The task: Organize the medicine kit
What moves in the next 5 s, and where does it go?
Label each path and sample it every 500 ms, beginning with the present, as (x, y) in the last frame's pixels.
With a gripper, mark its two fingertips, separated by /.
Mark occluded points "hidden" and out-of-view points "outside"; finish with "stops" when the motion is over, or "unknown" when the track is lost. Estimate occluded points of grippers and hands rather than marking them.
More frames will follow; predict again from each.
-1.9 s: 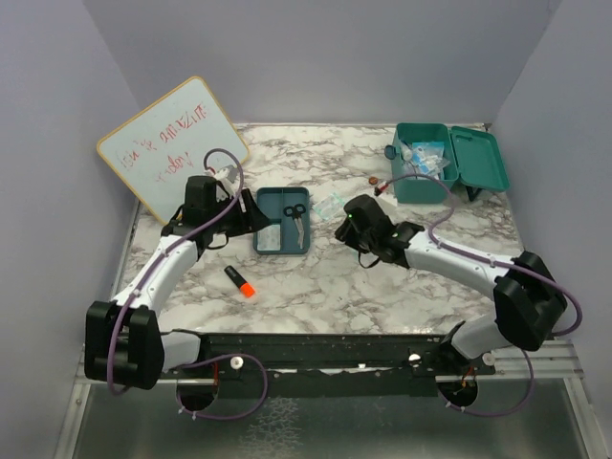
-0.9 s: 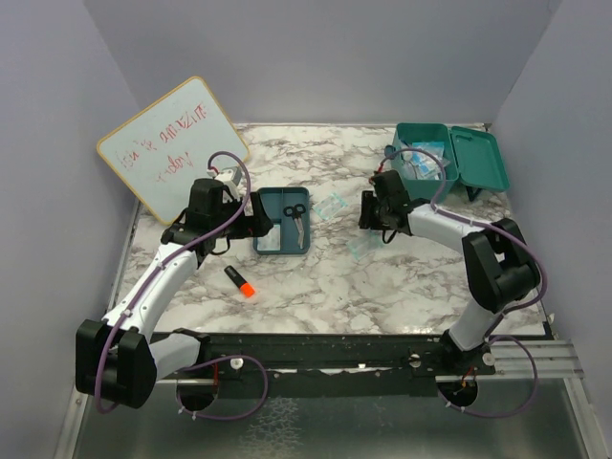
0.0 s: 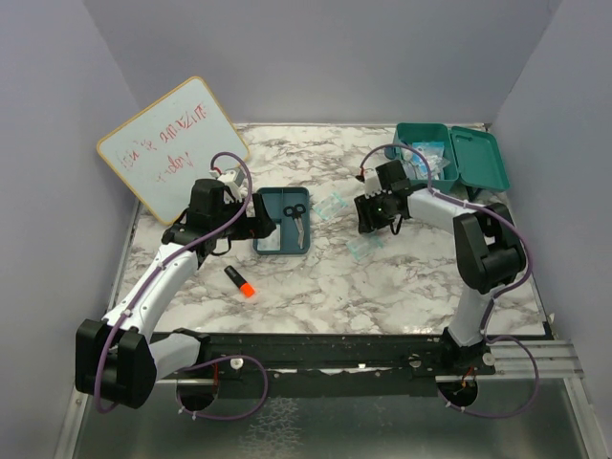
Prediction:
clear teal-edged packet: (364, 246) (361, 251) (357, 257) (354, 258) (349, 255) (348, 253) (348, 253) (348, 254) (346, 255) (341, 260) (332, 273)
robot's right gripper: (360, 231)/(370, 226) (361, 238)/(368, 234) (362, 242)/(365, 241) (361, 239)/(361, 239) (353, 235)/(353, 235) (342, 227)/(343, 227) (350, 232)/(358, 227) (351, 248)/(362, 241) (353, 249)/(359, 244) (355, 250)/(355, 250) (346, 262)/(346, 262)

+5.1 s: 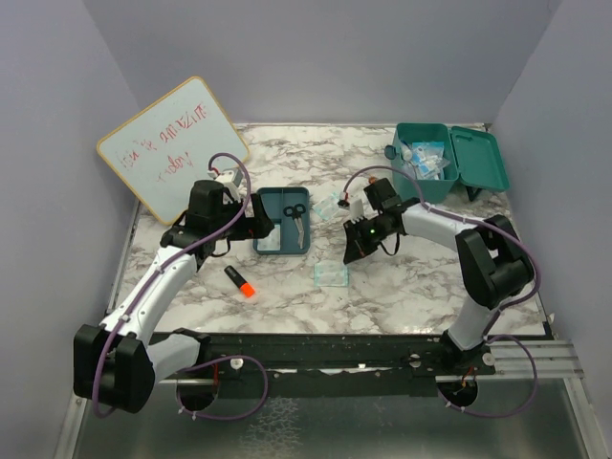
robot's left gripper: (244, 226)/(273, 225) (245, 229)/(274, 227) (277, 244)/(284, 243) (309, 272)/(309, 272) (315, 279)/(315, 279) (314, 280)/(314, 280) (314, 281)/(314, 281) (314, 281)/(314, 281) (314, 281)/(314, 281) (314, 281)/(314, 281) (310, 268)/(320, 269)
robot's right gripper: (344, 261)/(344, 261) (334, 255)/(334, 255) (332, 253)/(338, 249) (330, 259)/(339, 255) (330, 265)/(339, 262) (328, 265)/(337, 262) (326, 268)/(334, 265) (328, 268)/(336, 266) (332, 269)/(337, 266) (337, 268)/(338, 267) (340, 265)/(340, 265)

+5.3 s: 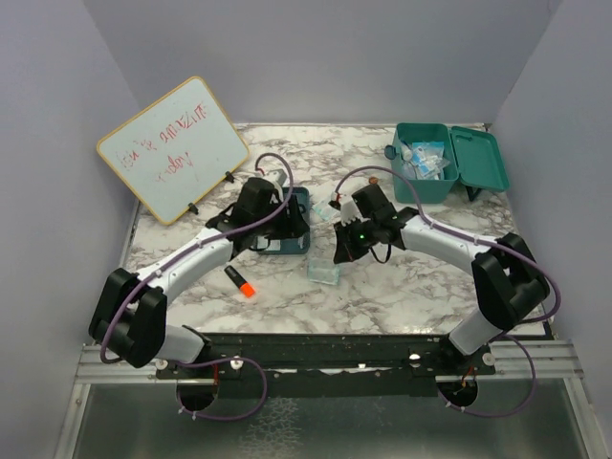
clear teal-edged packet: (323, 272) (313, 251) (302, 230) (293, 218) (283, 225) (277, 229) (276, 229) (275, 230) (275, 232) (275, 235) (275, 237)
robot's left gripper: (290, 229)/(308, 228) (251, 228)/(270, 220) (255, 238)/(272, 230) (260, 240)/(275, 231) (235, 224)/(260, 211) (230, 229)/(256, 216) stops
robot's right gripper: (335, 261)/(335, 261) (319, 246)/(319, 246) (311, 223)/(311, 223) (307, 212)/(307, 212) (297, 222)/(297, 222) (290, 227)/(290, 227) (288, 227)/(288, 227) (287, 230)/(287, 230) (285, 235)/(287, 236) (288, 234)/(292, 238) (301, 214)/(309, 218)

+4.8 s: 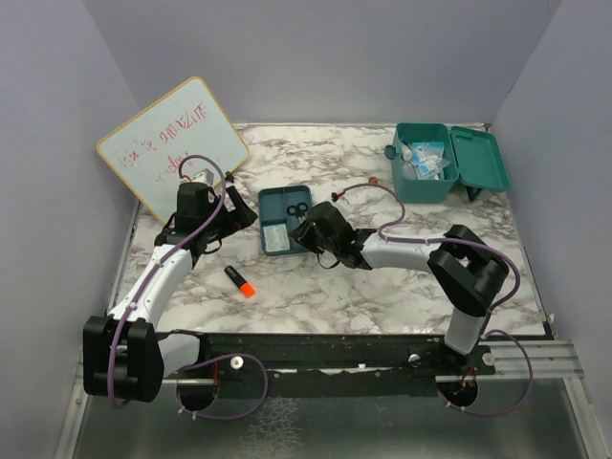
clear teal-edged packet: hidden (330, 206) (330, 206) (331, 210) (339, 223) (354, 251) hidden (354, 272) stops
robot's left gripper: (229, 227)/(255, 215) (236, 229)/(260, 220) (235, 230)/(260, 222) (235, 230)/(260, 222) (235, 230)/(260, 223) (234, 232)/(259, 225) (238, 233)/(261, 227) (270, 239)/(284, 238) (320, 245)/(320, 245) (337, 253)/(337, 253) (341, 261)/(341, 261)
robot's right gripper: (291, 233)/(297, 236) (334, 193)/(344, 197) (324, 187)/(327, 188) (319, 196)/(322, 197) (331, 214)/(334, 214) (347, 248)/(351, 247) (337, 289)/(342, 287) (353, 271)/(363, 271) (370, 284)/(380, 288) (364, 279)/(374, 286) (361, 273)/(371, 280)

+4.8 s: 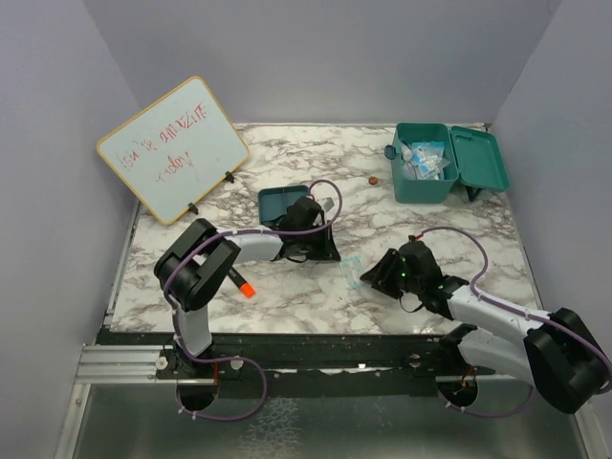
clear teal-edged packet: (354, 272) (356, 268) (356, 267) (357, 265) (356, 265) (355, 265) (354, 265) (351, 264) (348, 262) (332, 242) (326, 233)
robot's left gripper: (340, 258)/(340, 258) (343, 262)/(343, 262) (344, 263)/(344, 263) (344, 264)/(344, 264) (345, 263)/(345, 263) (345, 263)/(345, 263) (345, 263)/(345, 263) (345, 264)/(345, 264) (341, 255)/(343, 255) (307, 221)/(320, 217) (312, 226)/(324, 221)
robot's right gripper: (363, 276)/(372, 283) (362, 269)/(370, 277) (365, 261)/(371, 268) (371, 262)/(380, 269) (362, 262)/(372, 269) (356, 261)/(363, 268) (354, 259)/(361, 264) (355, 261)/(356, 261) (356, 262)/(356, 262) (338, 239)/(339, 239) (329, 228)/(330, 228)

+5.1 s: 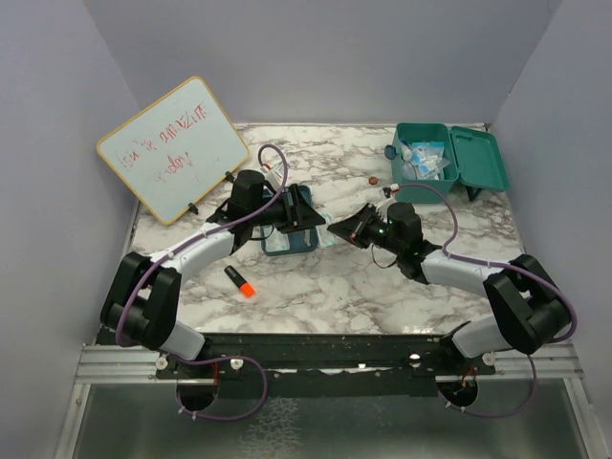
clear teal-edged packet: (326, 231) (325, 230) (325, 230) (322, 230) (299, 230) (283, 236) (277, 234) stops
robot's left gripper: (314, 224)/(325, 220) (316, 227)/(324, 223) (322, 228)/(322, 227) (319, 225)/(319, 225) (289, 231)/(289, 231) (274, 236)/(274, 236) (271, 230)/(271, 230) (267, 229)/(273, 228) (257, 212)/(283, 207) (247, 216)/(275, 214) (244, 216)/(273, 216)
robot's right gripper: (329, 227)/(329, 228) (328, 226)/(329, 227) (328, 227)/(328, 228) (327, 227)/(332, 232) (331, 224)/(340, 231) (333, 223)/(342, 230) (334, 221)/(343, 228) (335, 220)/(343, 227) (340, 213)/(352, 218) (352, 189)/(367, 190) (363, 179)/(376, 178)

